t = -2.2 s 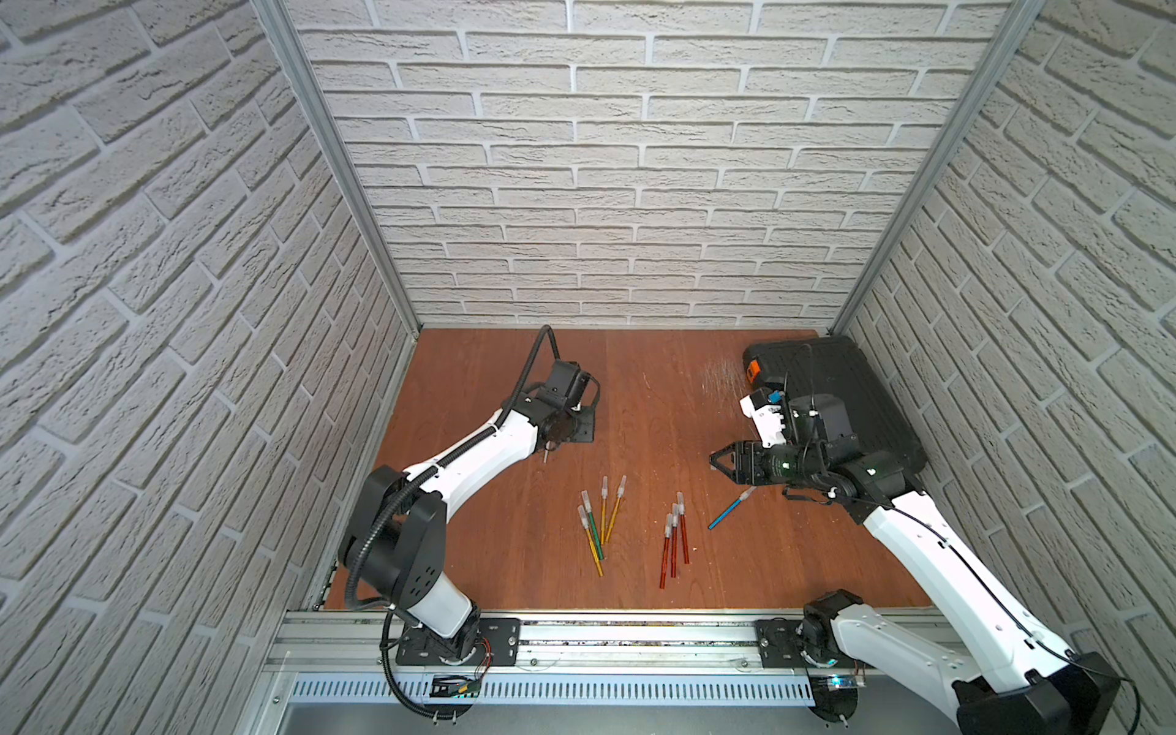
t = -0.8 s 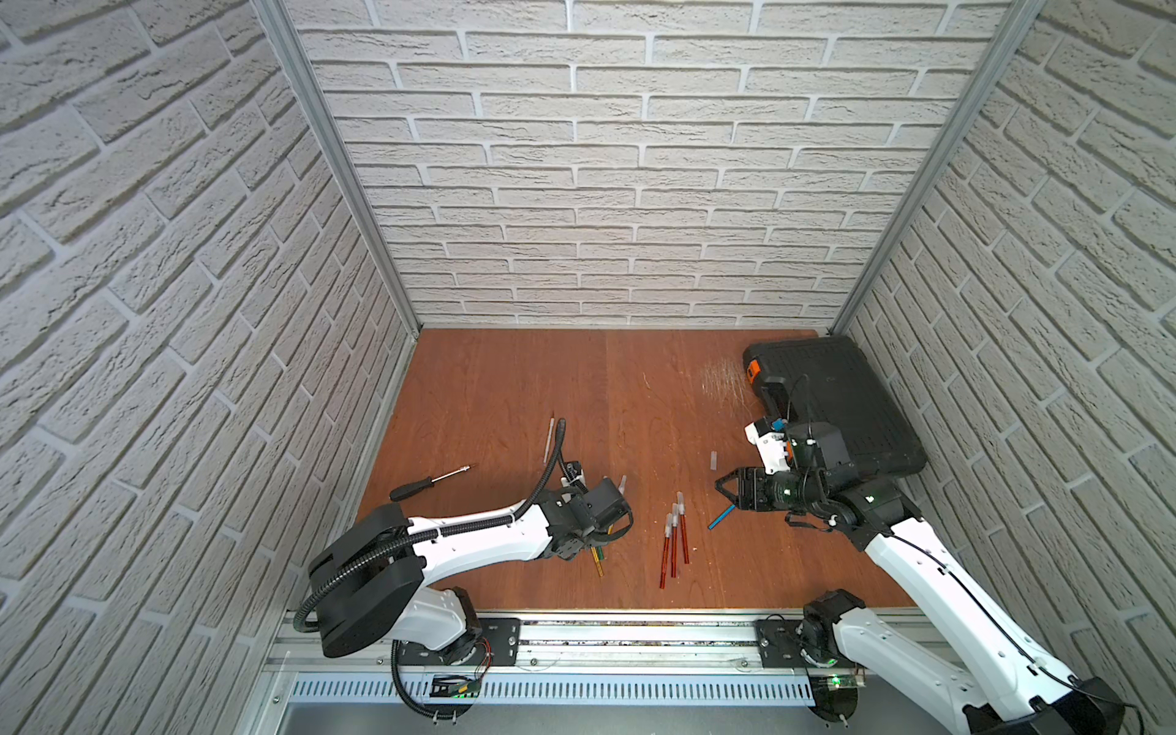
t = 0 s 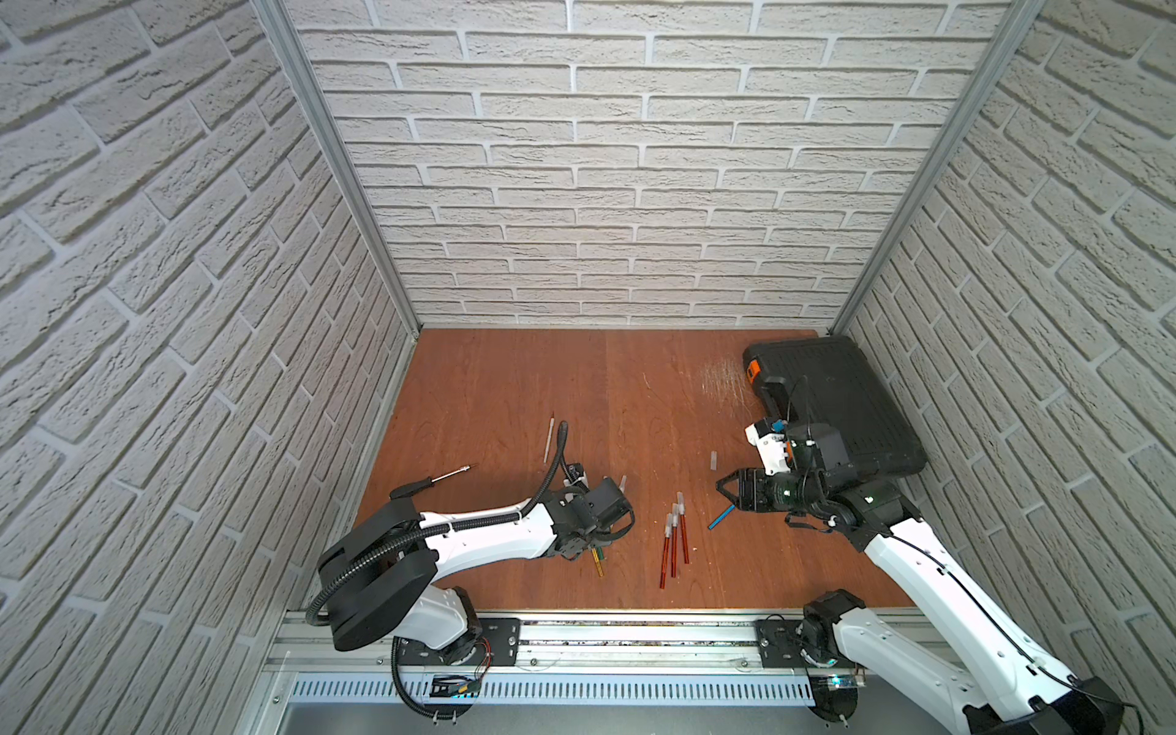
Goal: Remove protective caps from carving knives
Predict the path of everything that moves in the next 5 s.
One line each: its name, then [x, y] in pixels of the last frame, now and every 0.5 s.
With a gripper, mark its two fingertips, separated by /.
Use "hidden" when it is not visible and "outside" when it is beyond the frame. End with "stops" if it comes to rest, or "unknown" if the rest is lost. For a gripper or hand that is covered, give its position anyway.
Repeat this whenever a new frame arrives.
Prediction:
yellow carving knife: [592, 544] [592, 544] [590, 544] [588, 544] [582, 544] [588, 533] [604, 522] [613, 519] stops
robot's left gripper: [584, 529]/[592, 528] [583, 536]/[591, 534] [583, 542]/[592, 540] [584, 544]/[590, 542] [582, 541]/[586, 540] [584, 520]/[588, 520] [607, 513]/[611, 513] [615, 509]/[618, 509] stops
robot's right gripper: [718, 486]/[739, 486] [718, 487]/[739, 487] [717, 487]/[739, 487] [717, 487]/[739, 488] [717, 488]/[738, 488] [691, 487]/[709, 488] [623, 482]/[640, 482] [605, 478]/[620, 479] stops

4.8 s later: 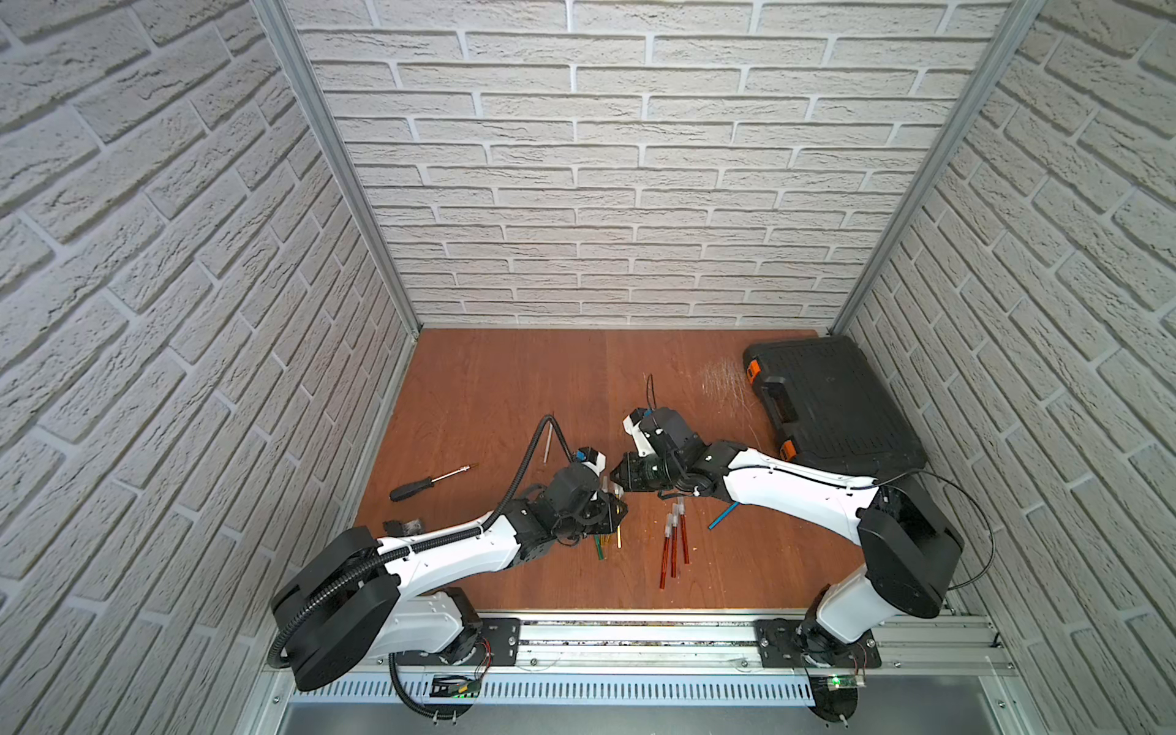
yellow carving knife: [617, 514] [617, 513] [618, 512] [623, 510] [635, 504] [641, 499] [644, 493] [650, 509] [646, 519] [605, 495] [599, 497]
translucent knife cap: [617, 487] [617, 486] [618, 484] [624, 480] [636, 475] [643, 469] [646, 462] hidden hidden hidden hidden
robot's left gripper: [617, 510]/[627, 509] [621, 510]/[625, 509] [622, 509]/[625, 509] [629, 507]/[633, 507] [642, 505]/[646, 505] [648, 497]/[652, 497] [653, 492]/[656, 492] [670, 521]/[674, 522] [652, 512]/[656, 512] [607, 490]/[611, 490] [603, 490]/[607, 490]
robot's right gripper: [611, 477]/[615, 477] [609, 476]/[617, 477] [610, 476]/[616, 476] [619, 471]/[623, 471] [633, 467]/[637, 467] [638, 458]/[643, 458] [642, 452]/[646, 452] [653, 399]/[657, 400] [663, 409]/[668, 409] [683, 434]/[688, 434] [688, 451]/[693, 452]

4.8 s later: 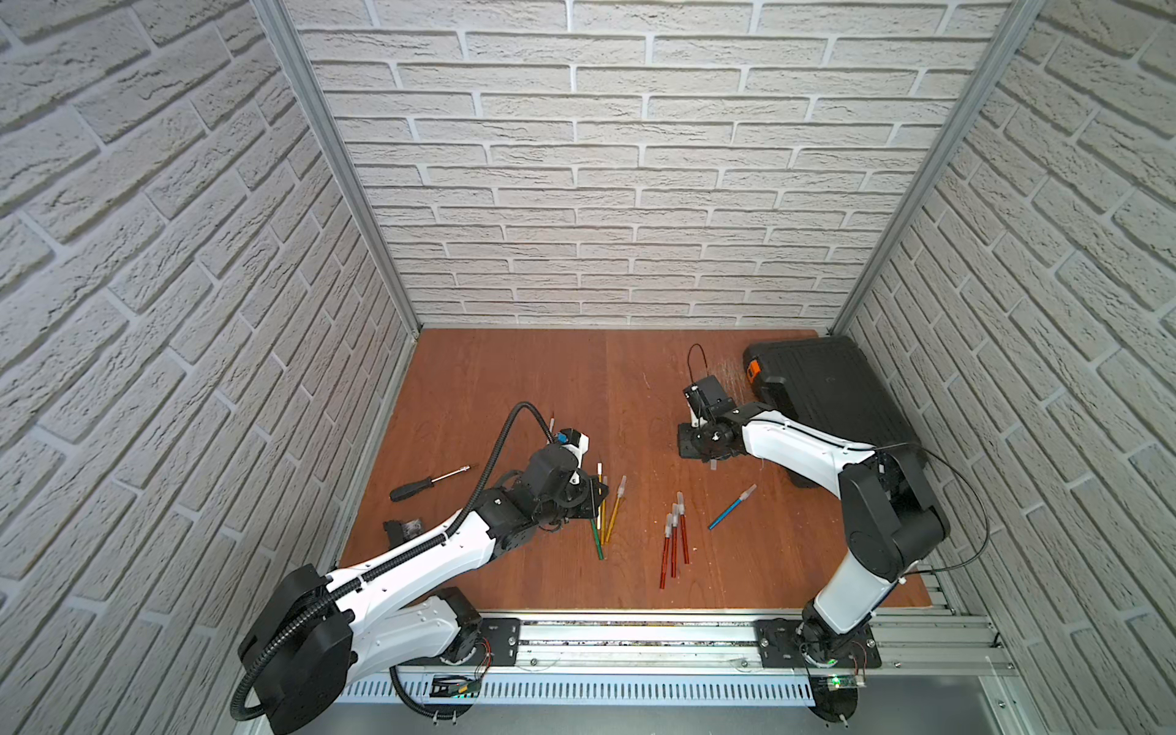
yellow carving knife: [599, 496] [599, 498] [599, 498] [597, 496] [588, 489] [570, 456] hidden [559, 437] stops
robot's left gripper: [603, 491]/[607, 490] [602, 492]/[606, 492] [602, 492]/[606, 492] [600, 491]/[604, 490] [596, 488]/[600, 487] [571, 454]/[575, 454] [560, 450]/[564, 451] [558, 445]/[562, 446] [557, 439]/[562, 439] stops

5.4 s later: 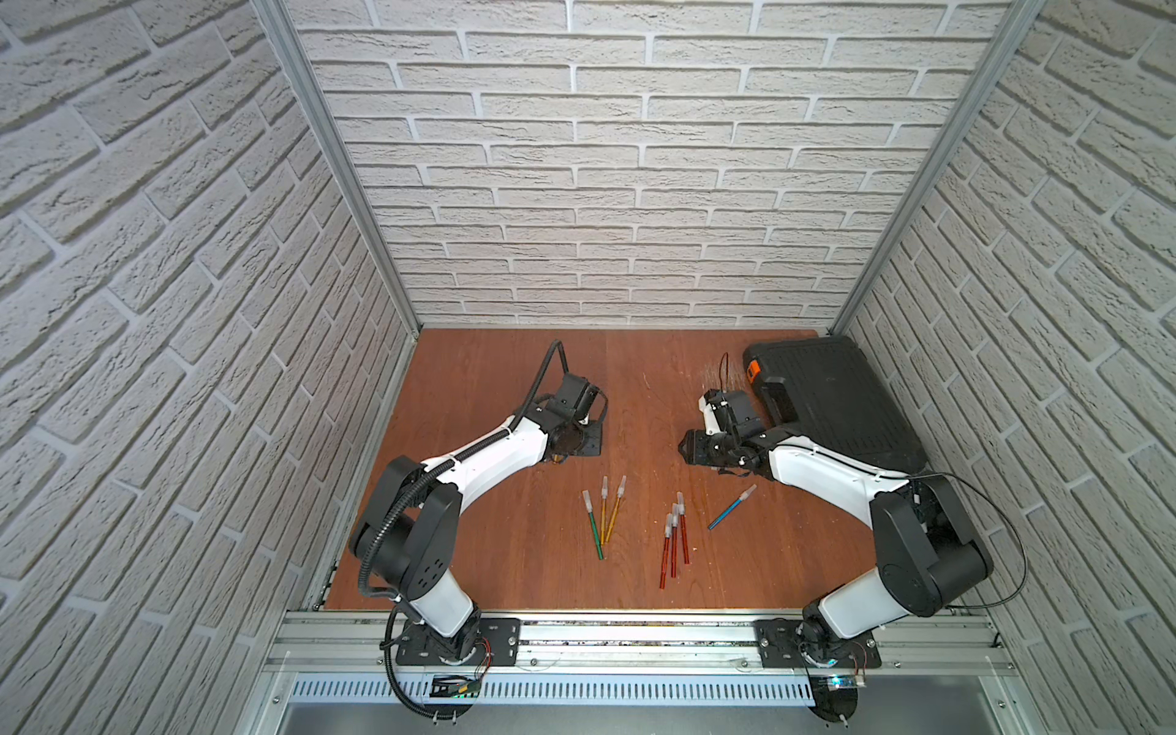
robot's left gripper: [585, 441]/[594, 441] [653, 454]/[663, 454] [682, 447]/[692, 447] [695, 449]/[705, 448] [704, 447]/[708, 447] [702, 447]/[706, 446] [699, 451]/[704, 451] [693, 460]/[703, 459] [671, 464]/[684, 463] [595, 502]/[609, 501] [580, 521]/[592, 520]
robot's right gripper: [679, 448]/[700, 450] [677, 434]/[698, 441] [681, 433]/[701, 442] [682, 430]/[702, 439] [682, 429]/[701, 437] [696, 428]/[719, 437] [714, 431]/[739, 437] [717, 443]/[742, 448] [716, 449]/[740, 452] [704, 467]/[725, 468] [697, 475]/[716, 474]

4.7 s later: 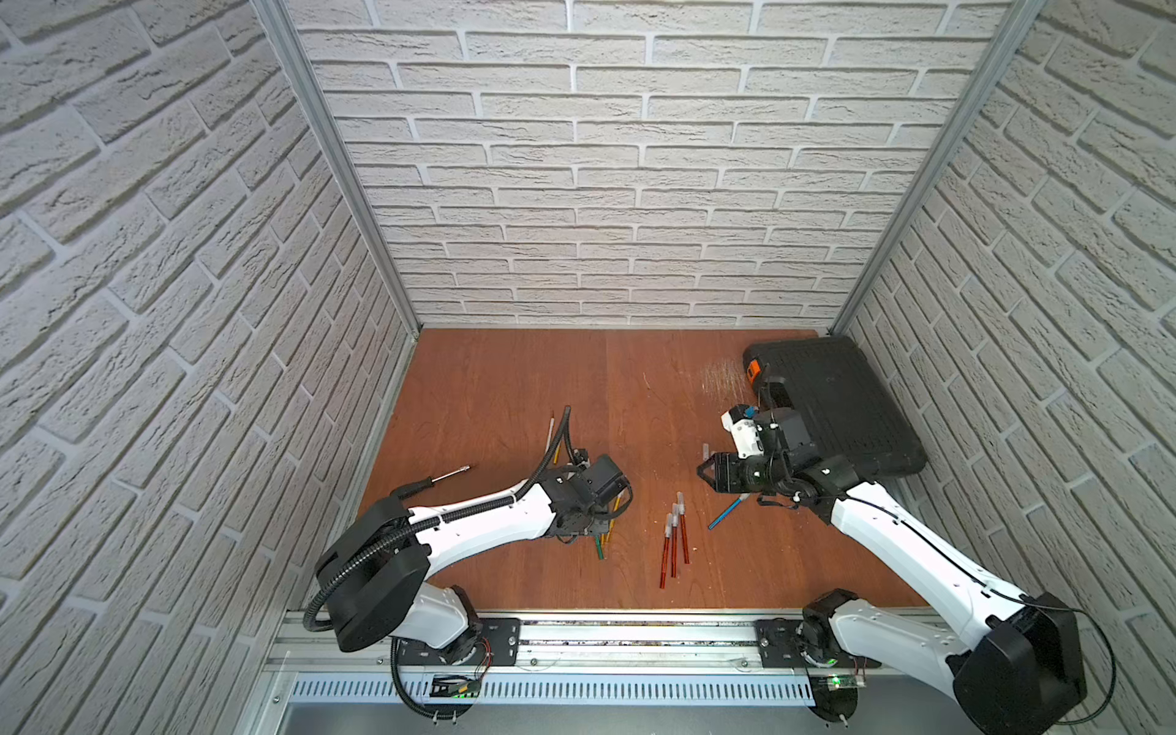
green carving knife: [594, 527] [594, 527] [592, 528] [590, 528] [599, 522] [621, 513] [635, 507] [637, 507] [640, 506] stops
robot's left gripper: [581, 519]/[593, 518] [582, 521]/[595, 520] [583, 525]/[594, 525] [584, 526]/[589, 526] [611, 501]/[615, 501] [628, 498]/[632, 499] [635, 496]/[639, 497] [638, 497]/[641, 497] stops
robot's right gripper: [698, 472]/[719, 471] [697, 475]/[717, 474] [696, 477]/[715, 476] [695, 476]/[714, 475] [665, 470]/[679, 472] [641, 465]/[653, 467] [636, 462]/[645, 464] [635, 461]/[639, 462] stops

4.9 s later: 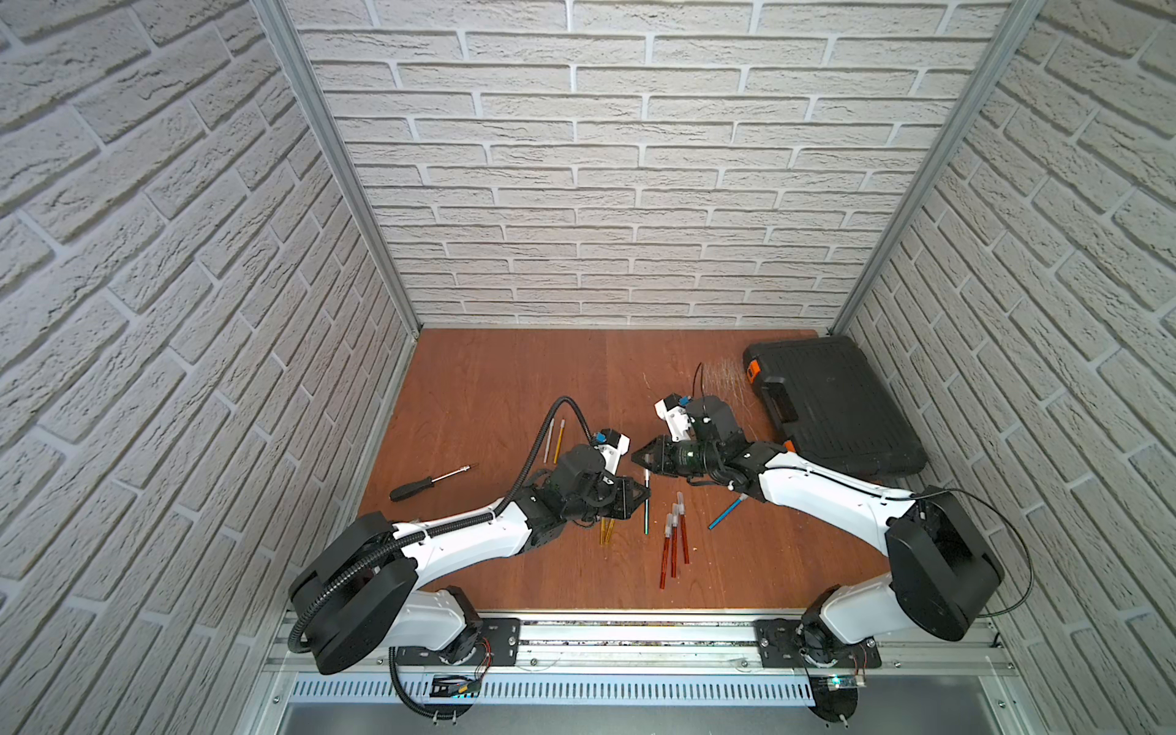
green carving knife: [647, 503] [649, 502] [650, 503] [650, 509] [641, 510] [624, 503] [619, 503] [612, 501] [592, 492] [573, 468] [571, 444]
translucent knife cap: [647, 476] [649, 474] hidden hidden hidden hidden hidden hidden [689, 465] stops
robot's left gripper: [647, 494]/[650, 494] [650, 495]/[653, 495] [650, 491]/[654, 491] [659, 508]/[662, 509] [639, 496]/[643, 496] [622, 495]/[625, 496] [619, 495]/[622, 495] [618, 495]/[621, 495] [591, 486]/[595, 486] [571, 462]/[575, 461] [571, 438]/[574, 437]
robot's right gripper: [631, 458]/[635, 459] [636, 456]/[640, 457] [637, 451]/[641, 452] [643, 417]/[646, 418] [666, 427]/[669, 427] [680, 447]/[683, 447] [687, 452]/[691, 452] [688, 452]/[694, 452] [692, 446]/[701, 446] [688, 461]/[703, 459] [683, 475]/[706, 469]

